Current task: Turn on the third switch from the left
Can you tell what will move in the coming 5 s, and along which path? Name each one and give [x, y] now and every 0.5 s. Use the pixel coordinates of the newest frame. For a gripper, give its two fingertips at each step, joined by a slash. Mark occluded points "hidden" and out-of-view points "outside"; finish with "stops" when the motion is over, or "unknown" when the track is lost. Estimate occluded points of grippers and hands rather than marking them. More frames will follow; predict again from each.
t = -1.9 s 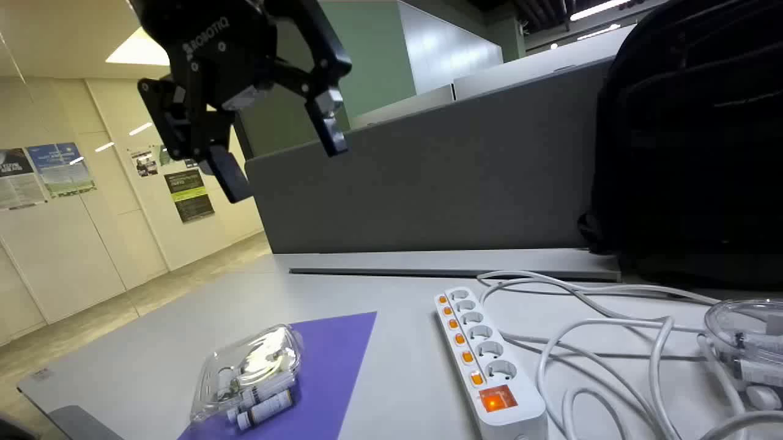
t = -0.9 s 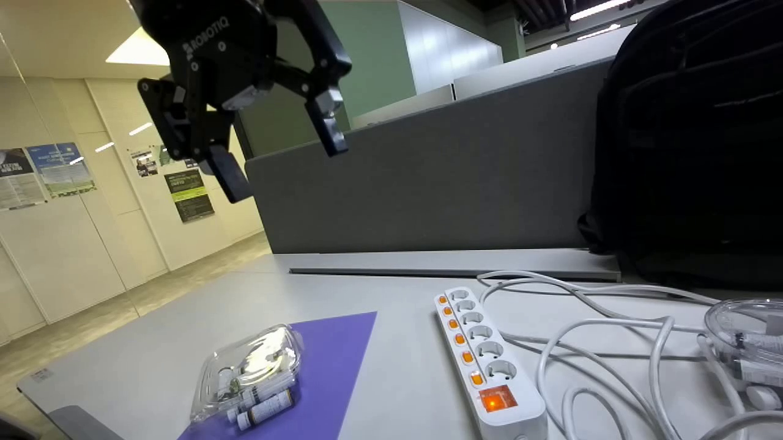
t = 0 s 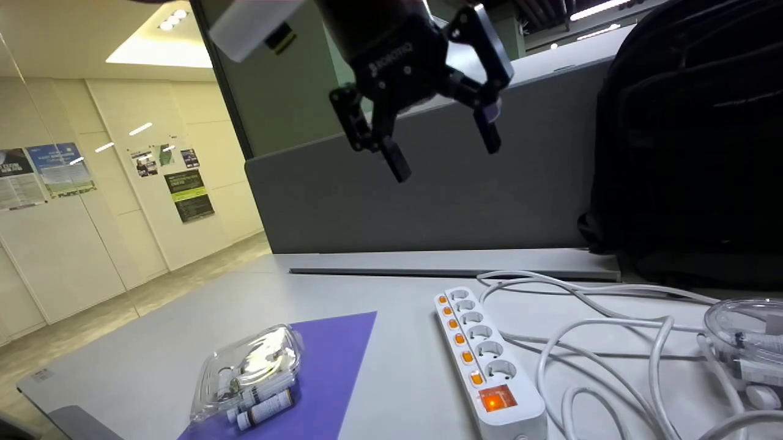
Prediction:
gripper: [493, 147]/[409, 176] [546, 210]/[469, 226] [515, 249]/[460, 260] [471, 268]/[450, 272] [455, 295]/[454, 295] [453, 300]/[453, 300] [447, 314]/[446, 314] [452, 320]/[452, 320] [456, 322]/[455, 322] [457, 319]/[456, 319] [454, 312]/[453, 312]

